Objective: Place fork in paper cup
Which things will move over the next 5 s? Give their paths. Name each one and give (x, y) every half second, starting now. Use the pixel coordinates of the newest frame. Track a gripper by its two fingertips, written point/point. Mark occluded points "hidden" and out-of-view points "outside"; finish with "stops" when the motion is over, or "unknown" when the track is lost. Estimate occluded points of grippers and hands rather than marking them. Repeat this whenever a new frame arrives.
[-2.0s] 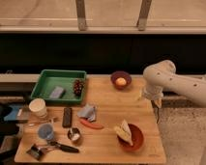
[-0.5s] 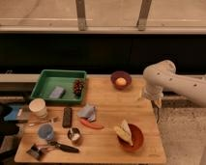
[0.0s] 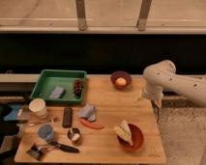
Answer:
robot's right gripper: (138, 102)/(161, 106) (133, 104)/(156, 106) (111, 106)/(133, 103) (89, 118)/(110, 109) (81, 123)/(102, 112) (80, 121)/(101, 110) (62, 113)/(82, 100) (46, 112)/(66, 97) (47, 113)/(67, 98) (40, 120)/(59, 104) (39, 120)/(58, 105)

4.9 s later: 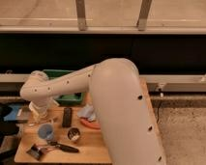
metal fork: (43, 122) (43, 122) (43, 122) (43, 122) (43, 122) (43, 122) (43, 122) (40, 124) (39, 124) (41, 121) (43, 117)
robot's right gripper: (40, 120)/(59, 105) (39, 122)/(58, 107) (40, 124)/(59, 110) (45, 126)/(63, 112) (46, 128)/(64, 115) (44, 129)/(63, 116) (48, 126)/(57, 120) (52, 122)/(53, 122) (51, 122)/(53, 121) (52, 122)/(53, 121) (53, 115)/(54, 115)

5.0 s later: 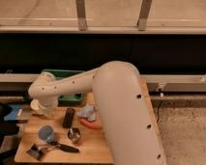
metal fork: (43, 117) (46, 115) (49, 114) (53, 112) (56, 105) (55, 96) (53, 90) (45, 84) (42, 87) (38, 91) (38, 96)
robot's right gripper: (53, 115)/(54, 115) (54, 113)/(55, 112) (58, 113)/(59, 112) (60, 109)/(61, 108) (60, 101)/(61, 100) (58, 93)/(59, 92) (56, 85)/(57, 84) (47, 79)/(48, 78) (43, 81)/(44, 80) (38, 86)/(39, 85) (39, 91)/(40, 90)

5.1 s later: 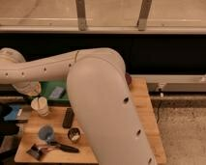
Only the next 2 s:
metal fork: (39, 98) (42, 102) (42, 104) (41, 105) (41, 105)
white paper cup: (40, 106) (40, 107) (39, 107) (38, 108) (37, 109)
robot's right gripper: (40, 93)/(41, 92) (43, 97)/(45, 96) (43, 101)/(48, 96) (37, 104)/(51, 90) (31, 102)/(48, 85)

